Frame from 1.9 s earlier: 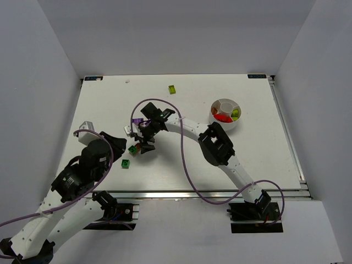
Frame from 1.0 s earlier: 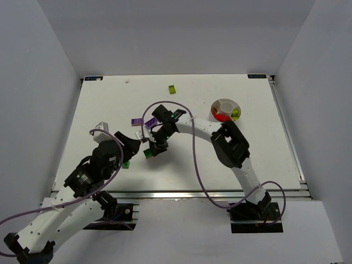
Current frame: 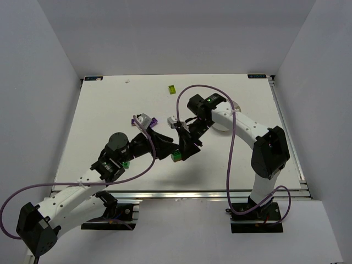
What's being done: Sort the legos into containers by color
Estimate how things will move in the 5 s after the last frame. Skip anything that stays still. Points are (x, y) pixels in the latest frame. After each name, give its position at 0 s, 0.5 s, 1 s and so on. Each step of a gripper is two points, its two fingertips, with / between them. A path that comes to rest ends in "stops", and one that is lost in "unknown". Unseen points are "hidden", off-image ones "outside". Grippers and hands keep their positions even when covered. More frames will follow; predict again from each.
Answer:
green lego brick: (176, 156) (175, 154) (175, 144) (175, 134) (176, 124) hidden (219, 97) hidden hidden hidden hidden
orange lego brick: (178, 159) (177, 156) (178, 158) (180, 160) (188, 155) (225, 116) (250, 95) (249, 100) (249, 103) stops
robot's left gripper: (173, 139)/(179, 145) (174, 144)/(180, 150) (175, 146)/(180, 151) (175, 146)/(178, 150) (177, 119)/(182, 122) (198, 100)/(202, 103) (219, 94)/(223, 95) (227, 92)/(231, 92) (223, 91)/(228, 91) (224, 94)/(229, 94) (224, 97)/(228, 97)
robot's right gripper: (181, 160)/(178, 155) (179, 156)/(176, 151) (180, 154)/(177, 150) (181, 157)/(178, 153) (190, 157)/(188, 153) (228, 113)/(231, 108) (251, 99)/(256, 96) (249, 105)/(253, 102) (250, 108)/(254, 105) stops

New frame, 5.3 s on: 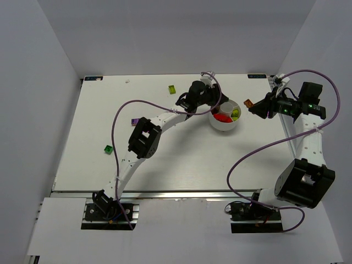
orange lego brick: (249, 103) (248, 104) (242, 105) (229, 106) (220, 102) (219, 102) (221, 95) (217, 99) (216, 106) (216, 109) (216, 109)
robot's left gripper: (223, 98)/(228, 99) (222, 98)/(229, 98) (215, 87)/(222, 87) (211, 99)/(217, 97) (213, 104)/(217, 102) (216, 104)/(217, 103) (215, 93)/(216, 92) (211, 100)/(213, 100) (212, 100)/(215, 100) (210, 102)/(214, 102) (170, 114)/(179, 113)
robot's right gripper: (249, 108)/(253, 105) (249, 109)/(252, 106) (242, 112)/(246, 108) (229, 111)/(232, 106) (218, 107)/(221, 101) (218, 108)/(221, 101) (227, 112)/(236, 99) (243, 103)/(243, 103) (243, 104)/(243, 104) (239, 107)/(244, 102) (213, 141)/(211, 128)

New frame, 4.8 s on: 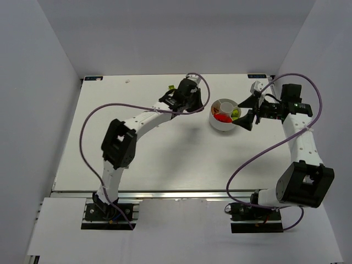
green lego brick: (125, 164) (125, 164) (125, 164) hidden hidden hidden (198, 108) (228, 90) (230, 96) (232, 100) (232, 100)
robot's left gripper: (203, 107)/(203, 107) (143, 130)/(156, 125) (115, 126)/(129, 119) (106, 126)/(119, 118) (104, 131)/(116, 123) (112, 130)/(119, 125) (130, 140)/(134, 137) (136, 144)/(141, 141) stops
robot's right gripper: (232, 121)/(237, 106) (195, 154)/(193, 143) (144, 174)/(146, 159) (122, 169)/(126, 154) (126, 164)/(127, 158) (148, 152)/(149, 145) (200, 108)/(203, 103) (226, 92)/(229, 89) (231, 97)/(235, 96) (231, 100)/(235, 99) (230, 101)/(235, 100)

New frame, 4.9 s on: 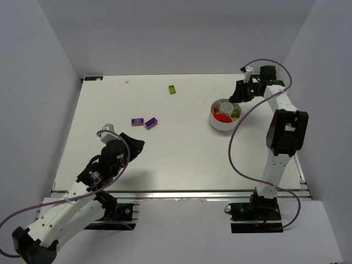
green lego brick: hidden hidden hidden hidden (109, 150) (109, 150) (109, 150) (130, 135) (154, 131) (169, 136) (176, 138)
robot's left gripper: (138, 145)/(143, 141) (138, 145)/(143, 141) (137, 146)/(145, 141) (124, 143)/(135, 132) (108, 150)/(117, 139) (104, 156)/(113, 145) (104, 153)/(110, 146) (122, 132)/(127, 127) (157, 131)/(161, 133) (173, 138)/(177, 143) (175, 135)/(179, 140)
robot's right gripper: (230, 101)/(234, 100) (230, 101)/(235, 99) (229, 101)/(236, 99) (233, 90)/(244, 84) (231, 101)/(236, 97) (231, 100)/(237, 95) (231, 100)/(236, 95) (208, 119)/(210, 114) (194, 116)/(196, 115) (179, 125)/(183, 125) (175, 134)/(180, 132)

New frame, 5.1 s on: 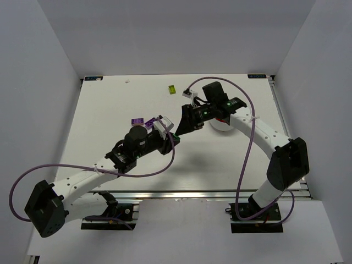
green lego brick: (176, 137) hidden hidden hidden (205, 108) (231, 98) (233, 102) stops
robot's left gripper: (175, 135)/(179, 140) (176, 136)/(181, 141) (177, 135)/(181, 140) (172, 129)/(182, 140) (157, 127)/(172, 134) (153, 139)/(169, 140) (151, 140)/(167, 139) (151, 138)/(166, 137) (160, 124)/(160, 124) (156, 115)/(166, 112) (130, 131)/(141, 124)
robot's right gripper: (175, 134)/(180, 133) (173, 139)/(177, 138) (175, 139)/(177, 138) (175, 138)/(177, 137) (214, 98)/(217, 97) (233, 95)/(236, 94) (232, 98)/(236, 97) (230, 101)/(237, 97) (230, 87)/(230, 87) (183, 87)/(195, 81) (172, 96)/(183, 91)

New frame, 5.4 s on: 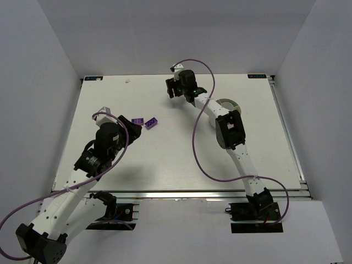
lime lego brick: hidden hidden hidden hidden (172, 89) (172, 89) (172, 89) (174, 91) (177, 94) (183, 99) (189, 104)
robot's left gripper: (130, 133)/(140, 126) (128, 134)/(138, 126) (127, 133)/(137, 125) (126, 130)/(136, 122) (148, 105)/(148, 104) (165, 76)/(165, 76) (165, 84)/(170, 77) (168, 84)/(173, 79) (171, 87)/(175, 82) (181, 98)/(186, 95) (187, 110)/(194, 108)
robot's right gripper: (168, 92)/(178, 87) (168, 94)/(177, 90) (170, 91)/(176, 89) (170, 90)/(176, 88) (167, 81)/(178, 74) (215, 57)/(215, 57) (218, 81)/(219, 80) (225, 81)/(226, 80) (233, 80)/(234, 79) (232, 81)/(233, 80) (232, 84)/(233, 84)

